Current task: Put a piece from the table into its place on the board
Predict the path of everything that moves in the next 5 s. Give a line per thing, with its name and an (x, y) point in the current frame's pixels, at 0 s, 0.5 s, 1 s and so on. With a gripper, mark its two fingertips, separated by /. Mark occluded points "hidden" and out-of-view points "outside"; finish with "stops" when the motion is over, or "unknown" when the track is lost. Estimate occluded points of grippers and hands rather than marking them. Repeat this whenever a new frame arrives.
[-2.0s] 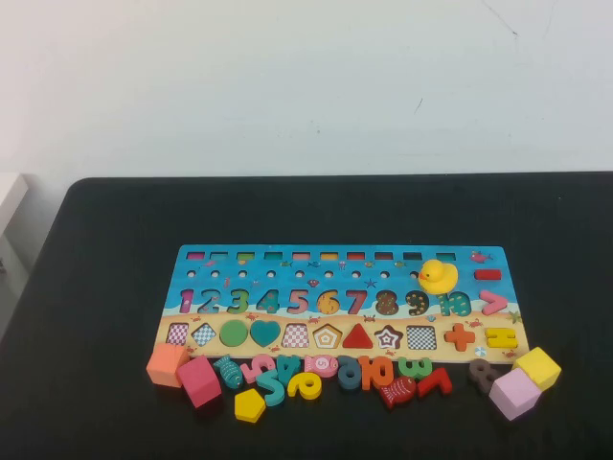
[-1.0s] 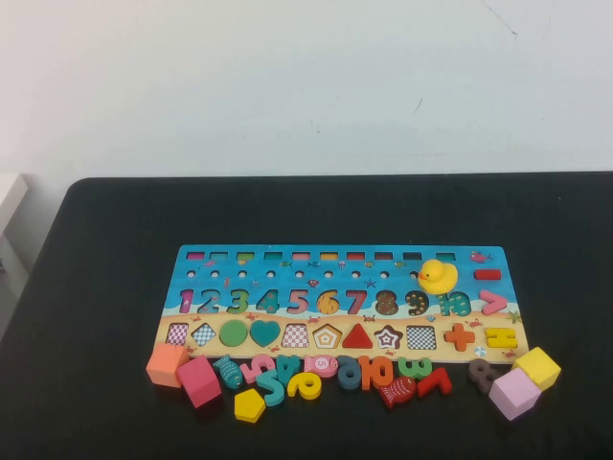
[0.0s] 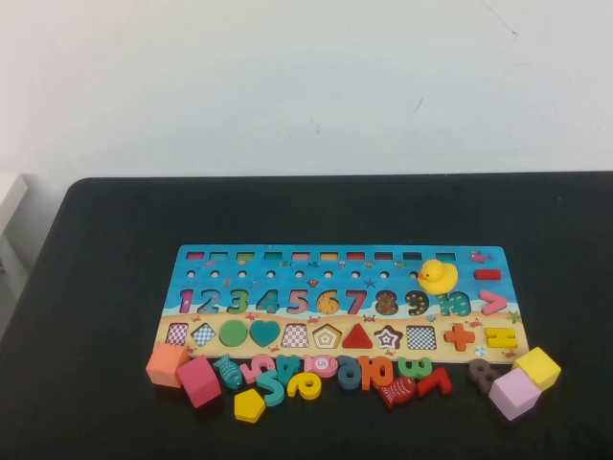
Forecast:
robot's left gripper: outside outside (54, 297)/(54, 297) (100, 279)/(100, 279) (138, 290)/(138, 290) (140, 291)/(140, 291) (165, 334)/(183, 350) (216, 373)/(236, 404) (208, 367)/(230, 398) (208, 370)/(235, 398) (222, 373)/(250, 395)

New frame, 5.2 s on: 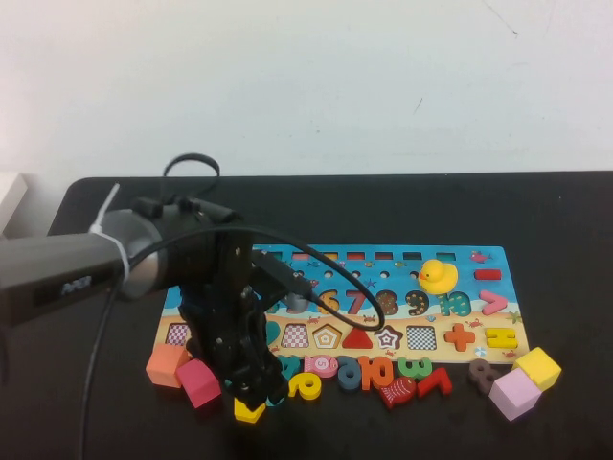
robot's left gripper: (230, 383)/(257, 405) (234, 404)/(260, 425) (239, 402)/(266, 422) (239, 406)/(266, 427) (238, 407)/(257, 424) (229, 385)/(249, 402) (274, 312)/(294, 329) (308, 323)/(326, 339) (325, 334)/(341, 351) (320, 328)/(334, 347) (319, 325)/(336, 350)

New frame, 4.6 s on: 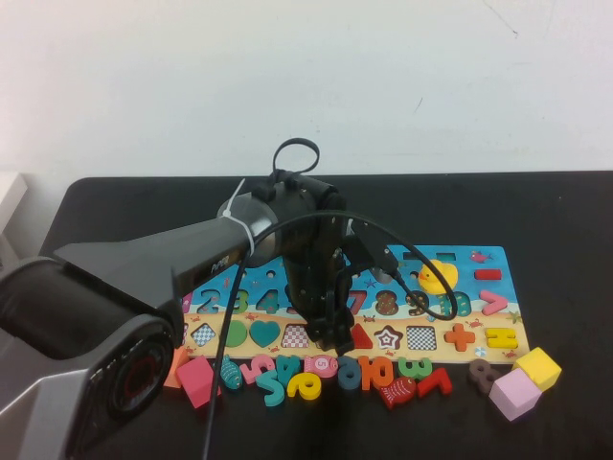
yellow pentagon piece: hidden hidden (327, 333) (327, 333) (327, 333) (328, 334) (329, 339) (328, 343) (328, 352) stops
wooden puzzle board: (342, 304) (342, 304) (342, 304) (342, 304) (342, 304) (343, 306) (345, 310) (345, 313) (344, 320) stops
yellow rubber duck: (438, 277) (438, 277) (438, 277) (438, 277) (438, 277) (439, 279) (442, 283) (442, 286) (443, 292) stops
orange cube: (168, 365) (168, 365) (168, 365) (168, 365) (168, 365) (167, 368) (167, 375) (165, 379) (162, 387) stops
dark pink cube: (199, 381) (199, 381) (199, 381) (199, 381) (199, 381) (199, 383) (197, 385) (197, 389) (195, 396) stops
lilac cube: (515, 394) (515, 394) (515, 394) (515, 394) (515, 394) (516, 395) (517, 399) (519, 404) (521, 412) stops
yellow cube: (536, 371) (536, 371) (536, 371) (536, 371) (536, 371) (538, 373) (541, 377) (543, 382) (546, 391) stops
teal fish piece: (229, 373) (229, 373) (229, 373) (229, 373) (229, 373) (229, 375) (230, 380) (229, 385) (228, 393) stops
pink number 5: (258, 368) (258, 368) (258, 368) (258, 368) (258, 368) (258, 371) (258, 376) (257, 380) (256, 388) stops
teal number 2: (271, 388) (271, 388) (271, 388) (271, 388) (271, 388) (271, 391) (271, 396) (271, 400) (270, 409) stops
teal number 4: (287, 368) (287, 368) (287, 368) (287, 368) (287, 368) (288, 370) (288, 375) (288, 379) (287, 388) stops
yellow number 6: (305, 385) (305, 385) (305, 385) (305, 385) (305, 385) (305, 388) (306, 393) (306, 398) (306, 406) stops
pink fish piece: (321, 365) (321, 365) (321, 365) (321, 365) (321, 365) (322, 368) (323, 373) (322, 377) (322, 385) stops
dark blue number 9: (349, 373) (349, 373) (349, 373) (349, 373) (349, 373) (349, 375) (350, 379) (350, 384) (350, 393) stops
orange number 10: (375, 372) (375, 372) (375, 372) (375, 372) (375, 372) (376, 374) (376, 379) (376, 383) (377, 392) stops
red fish piece: (397, 391) (397, 391) (397, 391) (397, 391) (397, 391) (398, 393) (399, 398) (399, 404) (400, 413) stops
green number 3: (415, 368) (415, 368) (415, 368) (415, 368) (415, 368) (415, 370) (417, 375) (417, 379) (417, 388) stops
red number 7: (436, 381) (436, 381) (436, 381) (436, 381) (436, 381) (437, 383) (440, 385) (441, 389) (444, 394) stops
brown number 8: (484, 376) (484, 376) (484, 376) (484, 376) (484, 376) (484, 378) (485, 382) (485, 387) (487, 394) stops
robot's left gripper: (321, 327)/(333, 347) (319, 325)/(337, 351) (314, 312)/(332, 339) (330, 295)/(331, 296) (327, 317)/(327, 317) (331, 320)/(331, 320) (343, 327)/(343, 327) (339, 330)/(339, 330) (328, 339)/(328, 339) (309, 315)/(309, 315) (299, 336)/(317, 360)

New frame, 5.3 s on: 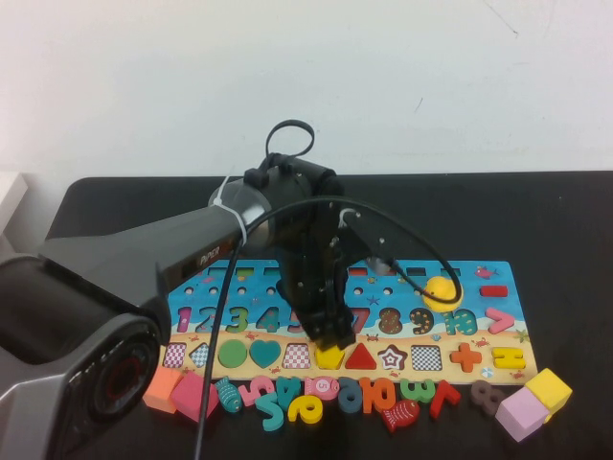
robot's left gripper: (312, 326)/(330, 347) (319, 342)/(320, 342) (314, 343)/(314, 343) (306, 340)/(306, 340) (312, 346)/(312, 346) (305, 354)/(305, 354) (291, 267)/(291, 267) (180, 306)/(180, 306) outside outside outside

